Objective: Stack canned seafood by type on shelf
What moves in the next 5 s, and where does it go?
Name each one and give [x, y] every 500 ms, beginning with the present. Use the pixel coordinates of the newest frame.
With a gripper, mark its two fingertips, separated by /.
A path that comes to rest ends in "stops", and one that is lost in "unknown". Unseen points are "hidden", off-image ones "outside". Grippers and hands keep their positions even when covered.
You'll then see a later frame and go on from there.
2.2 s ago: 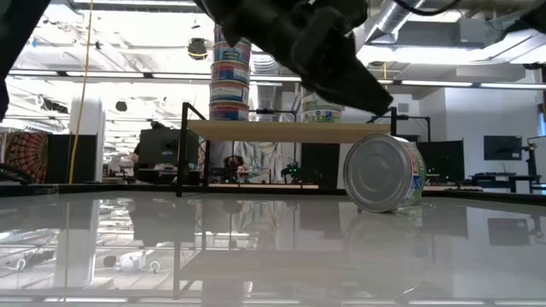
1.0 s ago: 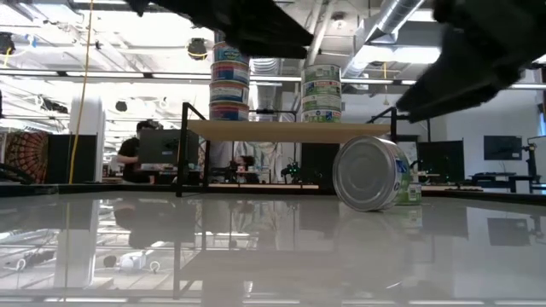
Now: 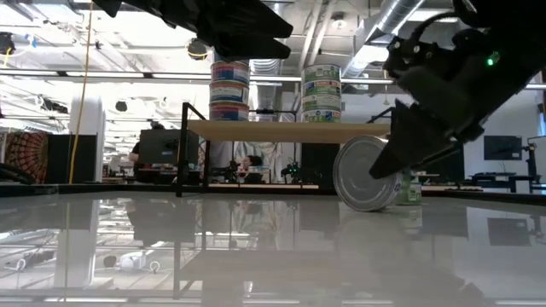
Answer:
green-labeled tuna can: [372, 173] [369, 166] [367, 32] [351, 22] [335, 39] [329, 53] [328, 55] [327, 56] [326, 58] [324, 59] [321, 59]
robot's left gripper: [289, 52]/[291, 34] [289, 52]/[289, 31] [330, 74]/[333, 72] [313, 80]/[315, 77] [308, 73]/[307, 73] [308, 75]/[305, 77] [306, 79]/[304, 80] stops
robot's right gripper: [369, 175]/[383, 175] [379, 160]/[385, 160] [384, 18]/[383, 37] [366, 3]/[365, 22] [345, 21]/[346, 38] [335, 39]/[337, 56] [332, 41]/[334, 62] [334, 41]/[338, 68] [336, 40]/[341, 66] [334, 47]/[341, 72] [340, 50]/[347, 74]

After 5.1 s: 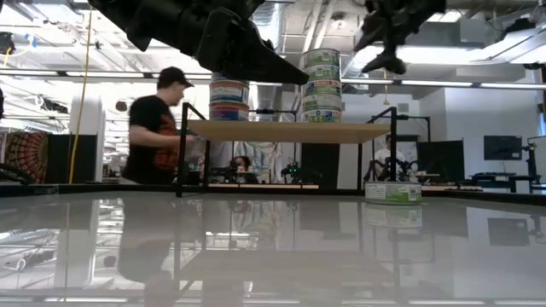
green-labeled tuna can: [393, 193] [393, 193] [393, 193] [393, 193] [390, 193] [377, 195] [377, 195] [377, 195] [377, 195] [367, 198] [367, 200]
robot's left gripper: [306, 80]/[303, 80] [302, 84]/[304, 85] [294, 94]/[295, 92] [292, 96]/[299, 86] [291, 95]/[296, 88] [275, 102]/[282, 91] [272, 96]/[281, 75] [267, 89]/[276, 63] [265, 87]/[274, 58] [265, 88]/[273, 59] [262, 96]/[273, 64]
robot's right gripper: [348, 50]/[356, 72] [386, 67]/[390, 86] [412, 130]/[415, 135] [404, 162]/[413, 162] [397, 184]/[407, 178] [359, 170]/[365, 174] [355, 153]/[363, 148] [369, 180]/[378, 175] [369, 171]/[379, 166] [357, 202]/[365, 196] [337, 112]/[343, 122]

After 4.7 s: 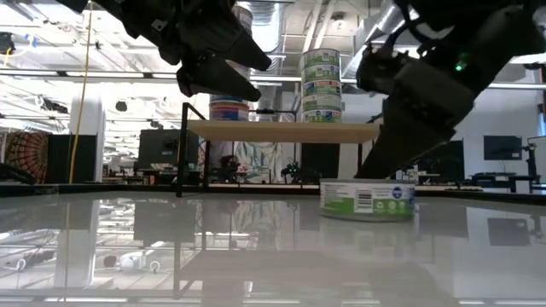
green-labeled tuna can: [367, 200] [367, 200] [367, 201] [368, 202] [368, 200] [363, 189] [359, 177] [358, 171] stops
robot's left gripper: [261, 93]/[269, 66] [276, 107]/[291, 74] [318, 179]/[348, 162] [329, 203]/[358, 195] [320, 213]/[320, 213] [309, 221]/[309, 221] [307, 217]/[307, 217] [297, 178]/[302, 178] [307, 159]/[306, 167] [285, 118]/[283, 120] [252, 98]/[247, 97]
robot's right gripper: [358, 190]/[362, 191] [373, 99]/[376, 108] [433, 95]/[429, 105] [448, 78]/[439, 91] [464, 68]/[443, 87] [446, 116]/[403, 106] [405, 140]/[379, 126] [394, 135]/[386, 136] [378, 141]/[386, 147] [362, 103]/[375, 110] [357, 68]/[377, 82]

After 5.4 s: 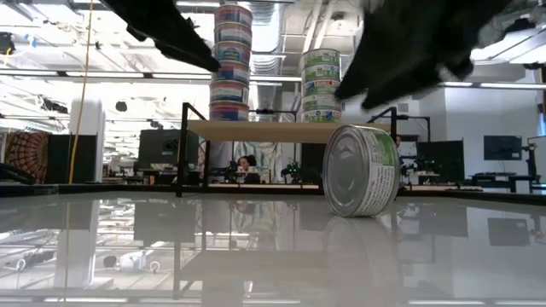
green-labeled tuna can: [361, 171] [364, 171] [379, 163] [392, 95] [360, 23] [341, 13] [332, 31] [324, 40] [321, 43] stops
robot's left gripper: [221, 68]/[214, 58] [211, 65]/[201, 54] [209, 66]/[198, 55] [233, 33]/[221, 22] [249, 3]/outside [251, 8]/[237, 12] [255, 12]/[245, 18] [249, 26]/[236, 35] [249, 26]/[236, 35] [248, 30]/[237, 38] outside
robot's right gripper: [337, 90]/[363, 100] [336, 149]/[365, 150] [360, 175]/[373, 171] [389, 95]/[394, 98] [349, 9]/[351, 22] [336, 9]/[338, 23] [327, 21]/[331, 36] [318, 27]/[323, 44] [316, 32]/[321, 51] [323, 43]/[329, 61] [343, 32]/[349, 48]

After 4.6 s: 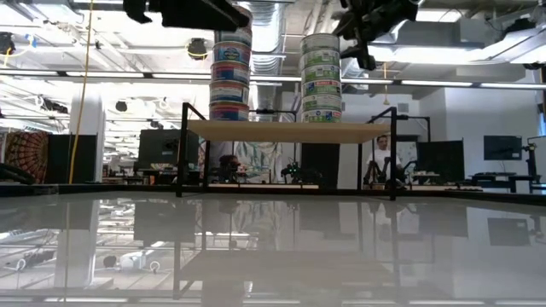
robot's left gripper: [248, 26]/[238, 33] outside [204, 17]/outside [167, 35]/[155, 12] [155, 48]/[143, 28] [145, 39]/[124, 16] [143, 59]/[121, 36] [133, 67]/[103, 43] [128, 75]/[96, 57] [137, 90]/[117, 77] [137, 93]/[116, 80]
robot's right gripper: [324, 43]/[330, 60] [355, 23]/[361, 37] outside/[388, 10] [404, 2]/[401, 23] [440, 8]/[435, 29] [442, 24]/[439, 38] [434, 49]/[431, 60] [436, 61]/[432, 70] [439, 69]/[433, 78] [439, 78]/[434, 86] [439, 78]/[434, 87]

